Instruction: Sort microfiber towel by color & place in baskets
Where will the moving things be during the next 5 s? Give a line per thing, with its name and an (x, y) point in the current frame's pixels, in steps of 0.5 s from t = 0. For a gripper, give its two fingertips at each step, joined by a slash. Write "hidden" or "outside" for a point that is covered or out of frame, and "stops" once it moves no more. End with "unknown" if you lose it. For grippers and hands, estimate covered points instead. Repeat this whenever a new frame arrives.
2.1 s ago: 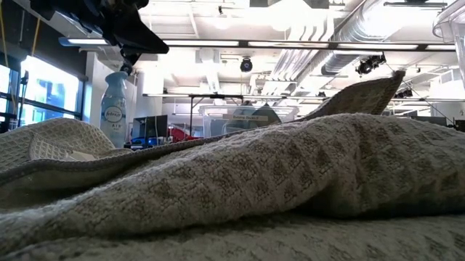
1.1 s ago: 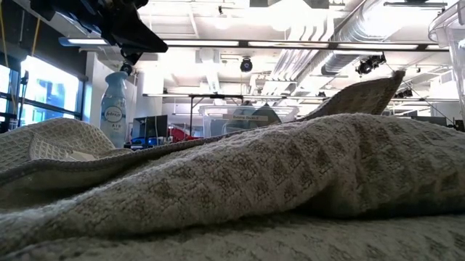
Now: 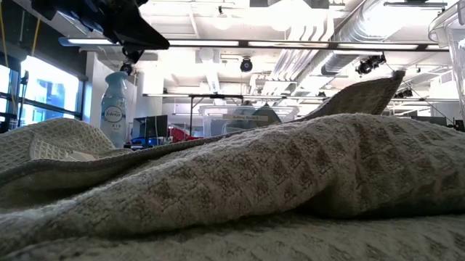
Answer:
cream waffle towel: (62, 146) (62, 146) (62, 146) (62, 146) (62, 146) (62, 146) (62, 142) (107, 111) (169, 83) (245, 84) (272, 76)
robot's left gripper: (168, 46)/(168, 46) (182, 31)/(182, 30) (181, 54)/(186, 46) (190, 64)/(197, 62) (131, 79)/(141, 78) (81, 108)/(91, 112) (61, 119)/(62, 119) (113, 42)/(114, 42) (175, 8)/(175, 8) (248, 26)/(248, 26) (275, 2)/(275, 2)
robot's right gripper: outside (362, 43)/(362, 43) (330, 63)/(330, 63) (329, 64)/(329, 64) (337, 79)/(337, 79) (338, 78)/(338, 78) (339, 76)/(339, 76) (337, 79)/(337, 79) (315, 29)/(313, 34) (290, 12)/(285, 30) (258, 46)/(258, 60)

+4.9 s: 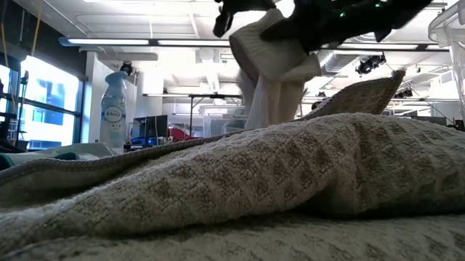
cream waffle towel: (273, 77) (266, 71) (285, 64) (340, 48) (425, 2) hidden hidden hidden hidden hidden hidden
robot's left gripper: (275, 9)/(275, 9) outside (254, 15)/(258, 5) (216, 31)/(217, 22) (169, 45)/(169, 36) (166, 47)/(165, 39) (171, 42)/(170, 33) (175, 36)/(174, 27) stops
robot's right gripper: (262, 34)/(261, 50) (254, 51)/(254, 53) (267, 56)/(267, 56) (313, 19)/(313, 19) outside outside outside outside outside outside outside

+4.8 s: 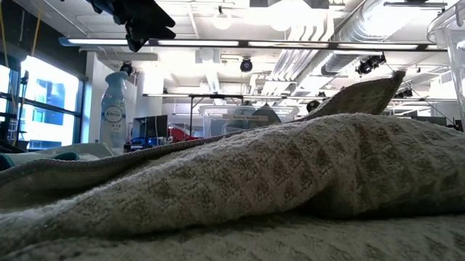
robot's left gripper: (175, 36)/(174, 27) (175, 36)/(174, 27) (175, 37)/(175, 28) (181, 30)/(182, 22) (182, 31)/(184, 22) (179, 62)/(183, 57) (103, 129)/(108, 128) (86, 152)/(91, 153) (81, 151)/(93, 153) (70, 138)/(83, 142) (62, 173)/(77, 174)
robot's right gripper: outside outside outside outside (370, 47)/(370, 47) (320, 61)/(320, 61) (317, 65)/(317, 65) (320, 62)/(320, 62) (321, 61)/(321, 61) (321, 61)/(321, 61) (324, 70)/(324, 70)

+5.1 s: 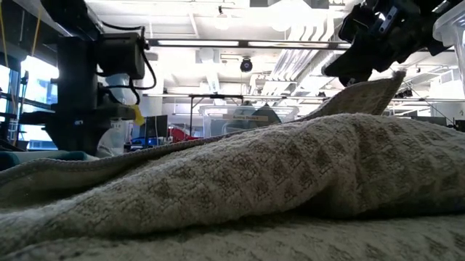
light blue and teal towel: (58, 162) (157, 126) (195, 103) (233, 80) (253, 78) (245, 106) (237, 126) (233, 131) stops
robot's left gripper: (71, 169)/(81, 170) (170, 100)/(170, 100) (207, 25)/(207, 25) (243, 35)/(243, 35) (241, 51)/(241, 51) (248, 85)/(248, 85) (253, 126)/(253, 126) (250, 131)/(253, 130) (238, 109)/(245, 106) (219, 86)/(225, 85) (201, 88)/(201, 88)
robot's right gripper: (325, 71)/(325, 71) (317, 80)/(317, 80) (314, 86)/(314, 86) (315, 87)/(315, 87) (315, 87)/(315, 87) (315, 88)/(315, 88) (315, 88)/(315, 88) (315, 88)/(315, 88) (318, 94)/(318, 94) stops

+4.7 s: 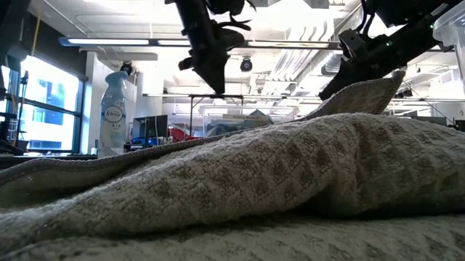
beige waffle towel with grey trim: (251, 188) (251, 188) (251, 188) (251, 188) (251, 188) (251, 188) (251, 188) (251, 188) (244, 190) (252, 144) (265, 86)
robot's left gripper: (220, 93)/(221, 93) (181, 79)/(181, 79) (153, 77)/(153, 77) (148, 73)/(148, 73) (148, 74)/(148, 74) (88, 96)/(88, 96) (36, 93)/(36, 93) (26, 88)/(26, 88) (27, 88)/(27, 88) (37, 88)/(37, 88) (39, 85)/(39, 85)
robot's right gripper: (319, 96)/(319, 96) (320, 96)/(320, 96) (320, 96)/(320, 96) (320, 96)/(320, 96) (313, 63)/(313, 63) (276, 53)/(276, 53) (258, 67)/(258, 67) (258, 138)/(258, 141) (236, 195)/(240, 186) (260, 218)/(259, 217) (250, 55)/(250, 55)

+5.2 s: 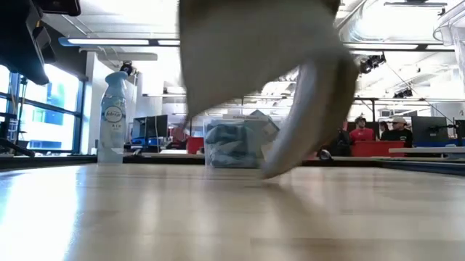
beige waffle towel with grey trim: (270, 62) (421, 33) hidden hidden hidden hidden hidden hidden hidden hidden hidden
robot's left gripper: (42, 83)/(42, 83) (51, 82)/(51, 82) (66, 85)/(66, 85) (81, 81)/(81, 81) (80, 81)/(80, 81) (82, 81)/(82, 81) (98, 85)/(98, 85) (96, 86)/(96, 86) (96, 86)/(96, 86) (97, 84)/(97, 84) (97, 81)/(97, 81)

